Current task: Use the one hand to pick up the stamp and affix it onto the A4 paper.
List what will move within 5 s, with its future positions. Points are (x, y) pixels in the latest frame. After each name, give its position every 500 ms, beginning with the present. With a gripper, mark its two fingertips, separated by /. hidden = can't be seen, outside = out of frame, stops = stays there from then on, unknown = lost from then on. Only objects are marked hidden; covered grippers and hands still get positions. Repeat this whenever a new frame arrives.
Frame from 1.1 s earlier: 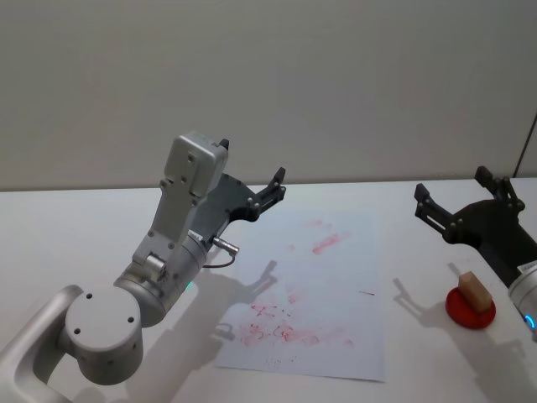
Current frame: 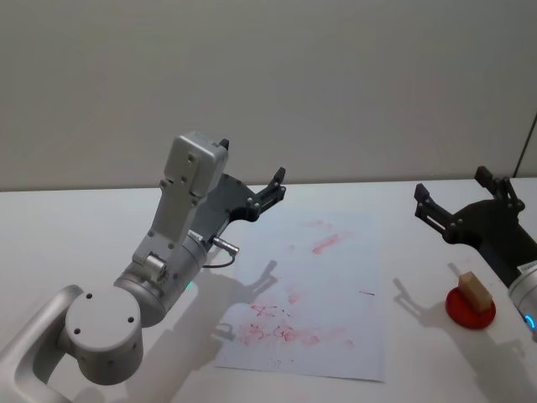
wooden block stamp: (475, 292) (475, 292) (475, 292) (475, 292) (475, 292) (475, 292) (475, 292) (474, 292) (472, 291) (471, 291) (437, 261)
robot's right gripper: (419, 192)/(476, 175) (420, 192)/(477, 175) (447, 211)/(504, 193) (460, 251)/(514, 231) (469, 287)/(521, 262) (462, 307)/(510, 278) (450, 309)/(495, 279) (449, 305)/(487, 280) (459, 298)/(475, 286) (462, 296)/(472, 289) (427, 265)/(437, 257)

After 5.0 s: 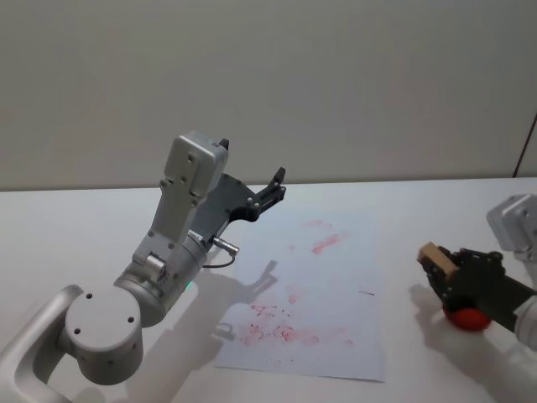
wooden block stamp: (437, 261) (364, 254) (319, 279) (320, 290) (320, 301) (348, 274) (382, 237) (430, 221) (469, 239) (477, 265) (474, 274)
robot's right gripper: (427, 265)/(437, 257) (357, 256)/(367, 248) (311, 283)/(319, 274) (307, 306)/(316, 297) (313, 312)/(321, 303) (299, 276)/(308, 269) (336, 213)/(346, 207) (425, 224)/(437, 219) (458, 242)/(469, 236) (469, 271)/(480, 265) (465, 282)/(476, 276)

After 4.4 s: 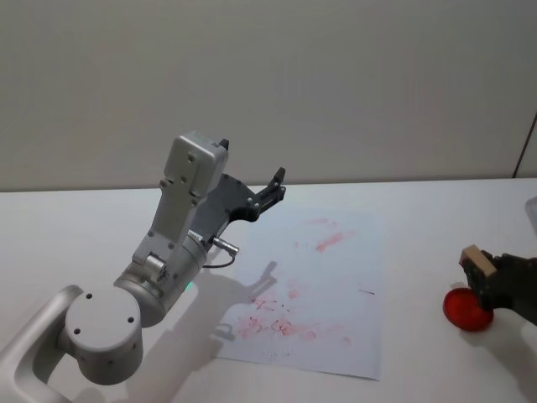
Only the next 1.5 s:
wooden block stamp: (478, 263) (474, 272) (470, 282) (467, 291)
robot's right gripper: (468, 267)/(479, 261) (467, 281)/(478, 275) (455, 287)/(474, 276) (443, 294)/(483, 271)

